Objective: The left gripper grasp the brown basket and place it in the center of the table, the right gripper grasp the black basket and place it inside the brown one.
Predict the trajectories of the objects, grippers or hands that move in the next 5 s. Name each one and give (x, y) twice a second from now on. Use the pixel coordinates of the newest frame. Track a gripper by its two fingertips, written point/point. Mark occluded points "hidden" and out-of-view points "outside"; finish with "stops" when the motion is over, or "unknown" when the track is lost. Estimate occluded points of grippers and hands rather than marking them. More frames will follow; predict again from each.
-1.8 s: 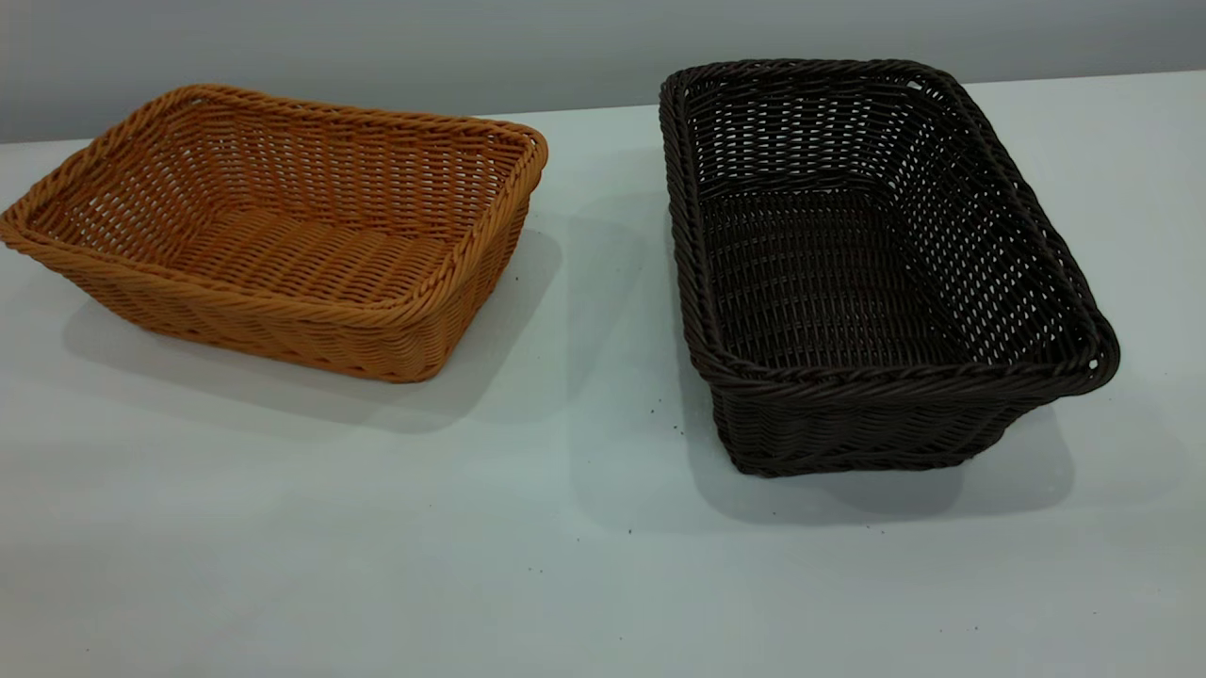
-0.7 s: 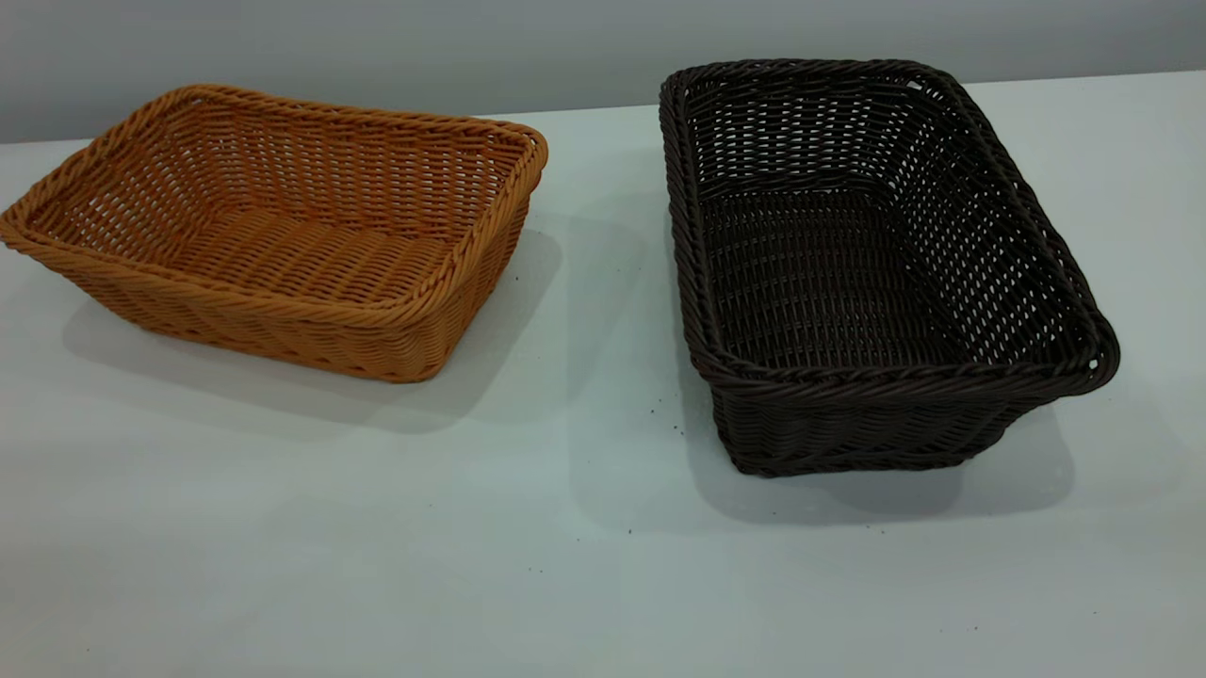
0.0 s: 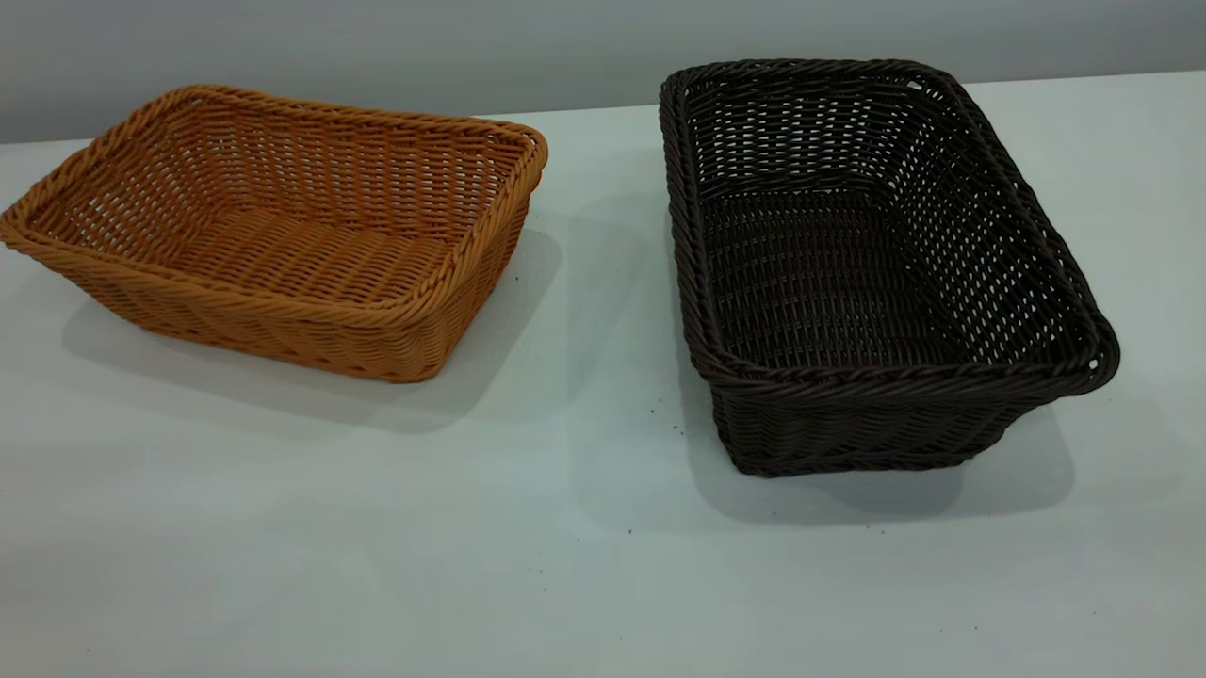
black wicker basket: (872, 266) (872, 266) (872, 266) (872, 266) (872, 266) (872, 266) (872, 266) (872, 265) (863, 256) (860, 252) (848, 218)
robot's left gripper: outside outside outside outside (99, 45)/(145, 131) (137, 7)/(190, 92) (174, 5)/(225, 93) (174, 5)/(225, 92) (172, 16)/(221, 104) (172, 14)/(222, 101) (218, 137)/(258, 216)
robot's right gripper: outside outside outside outside outside/(1090, 97) (827, 305)/(868, 385) (795, 382)/(831, 454) (814, 425)/(848, 492) (781, 422)/(810, 480) (815, 434)/(834, 472) (802, 406)/(825, 443)

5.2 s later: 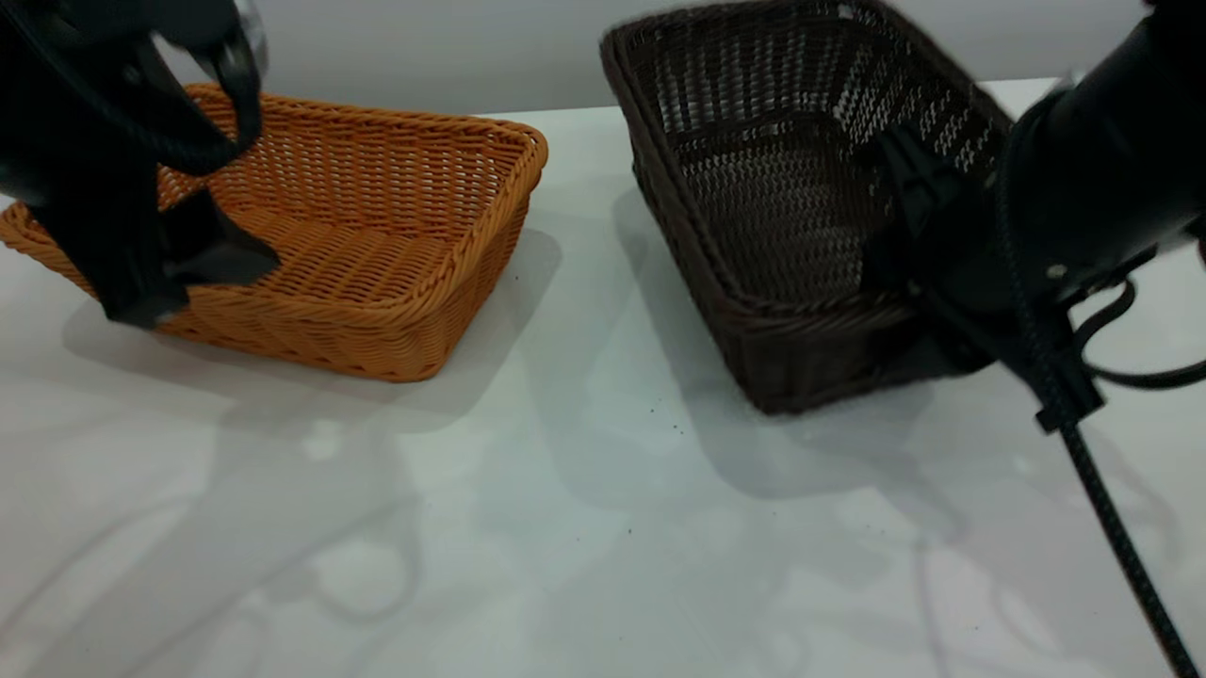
brown wicker basket: (281, 232) (280, 232) (262, 235) (262, 235) (262, 235) (254, 227) (231, 213) (259, 249) (393, 288) (466, 302) (540, 316)
black wicker basket: (842, 202) (780, 169) (859, 117) (874, 111) (871, 112) (879, 96) (910, 38) (929, 0) (947, 0) (927, 0) (908, 0)
robot's left gripper: (239, 184)/(269, 264) (280, 222)/(285, 290) (237, 252)/(241, 314) (172, 270)/(171, 330) (202, 289)/(195, 346) (249, 290)/(245, 322) (243, 312)/(241, 325) (295, 360)/(292, 374) (453, 414)/(451, 429) (574, 442)/(573, 459) (605, 451)/(605, 467)
robot's right gripper: (805, 367)/(829, 403) (788, 339)/(817, 372) (849, 274)/(876, 309) (888, 254)/(917, 287) (888, 254)/(918, 285) (892, 253)/(923, 283) (954, 171)/(983, 203) (970, 84)/(1000, 117) outside/(993, 17) outside/(988, 26) (962, 1)/(992, 32)

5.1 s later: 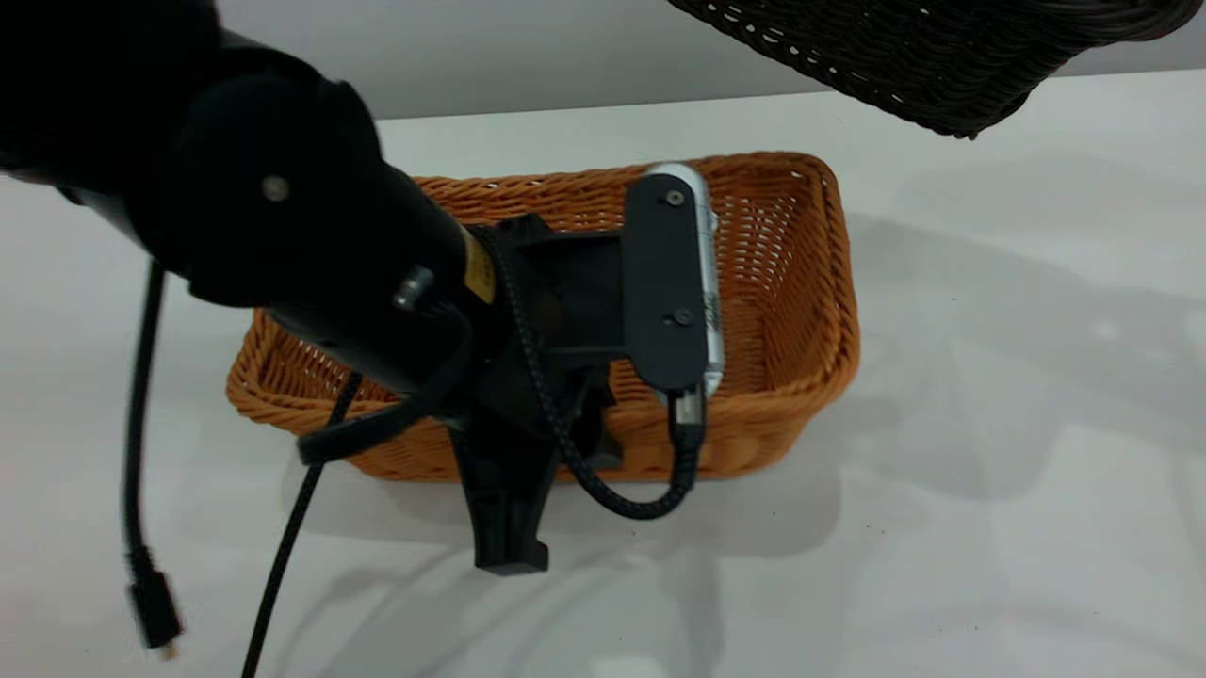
brown wicker basket: (552, 318) (584, 327) (602, 334) (601, 341) stops
black wicker basket: (904, 0) (899, 0) (892, 0) (883, 0) (876, 0) (871, 0) (724, 53) (645, 89) (596, 129) (587, 183) (591, 224)
robot's left gripper: (613, 457)/(614, 473) (682, 467)/(684, 483) (669, 487)/(669, 504) (674, 443)/(672, 540) (675, 364)/(677, 472) (790, 140)/(814, 302) outside outside stops
robot's right gripper: (962, 1)/(992, 32) (963, 4)/(992, 35) (965, 11)/(994, 41) (965, 11)/(994, 41) (968, 18)/(997, 47) (970, 12)/(1000, 40) (879, 84)/(911, 110) (818, 181)/(851, 202) (739, 215)/(772, 234) (754, 262)/(789, 278) (750, 309)/(784, 322)

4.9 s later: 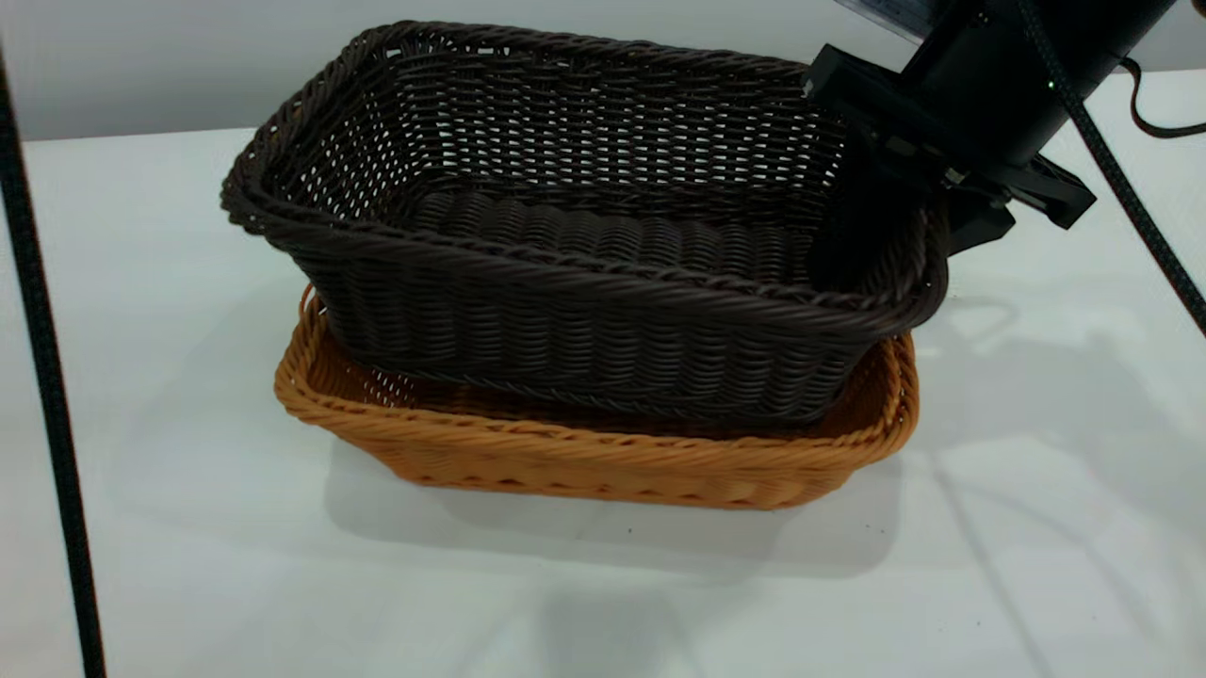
black wicker basket: (592, 224) (588, 225) (590, 243) (596, 267) stops
robot's right gripper: (751, 312)/(786, 326) (751, 314)/(785, 328) (742, 308)/(790, 325) (728, 299)/(818, 328) (752, 276)/(845, 297) (775, 215)/(867, 232) (821, 238)/(913, 246) (850, 115)/(918, 124) outside outside outside

